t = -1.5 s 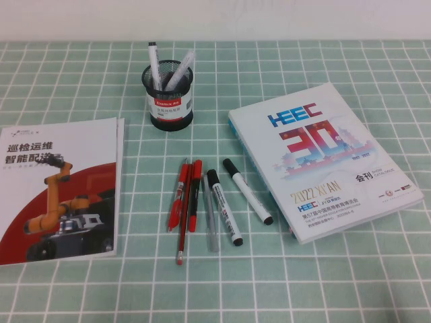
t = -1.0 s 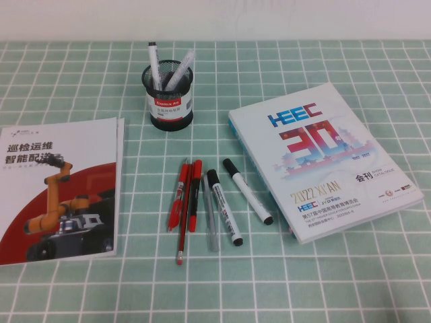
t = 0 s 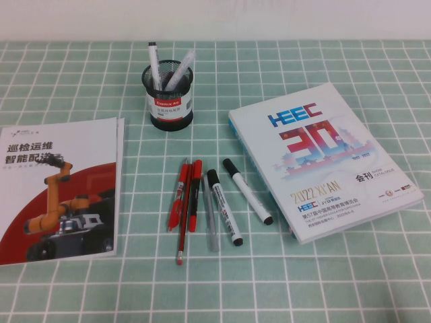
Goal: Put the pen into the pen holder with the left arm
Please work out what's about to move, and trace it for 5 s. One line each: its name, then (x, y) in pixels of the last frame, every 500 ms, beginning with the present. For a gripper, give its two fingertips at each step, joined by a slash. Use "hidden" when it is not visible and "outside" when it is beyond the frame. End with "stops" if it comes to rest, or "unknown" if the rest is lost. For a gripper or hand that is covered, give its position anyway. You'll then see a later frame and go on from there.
robot's left gripper: outside outside outside (26, 213)/(26, 213) (111, 176)/(111, 176) (179, 170)/(179, 170) (178, 183)/(181, 184) (165, 178)/(180, 182) (166, 187)/(180, 192) (168, 193)/(183, 198) (175, 196)/(178, 197)

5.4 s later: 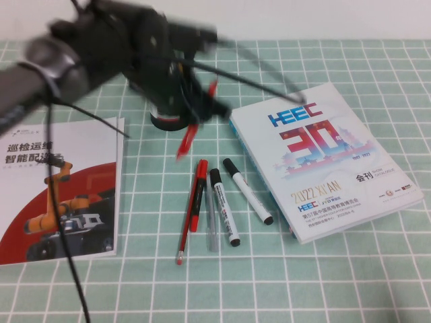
red gel pen: (197, 118) (173, 35) (155, 28) (155, 43) (156, 67) (154, 85) stops
robot's left gripper: (196, 122)/(200, 123) (177, 23)/(181, 24) (152, 26)/(156, 26) (155, 49)/(159, 49) (150, 51)/(157, 52) (138, 49)/(153, 49) outside (105, 6)/(105, 6) (64, 159)/(64, 159) (9, 203)/(9, 203) outside

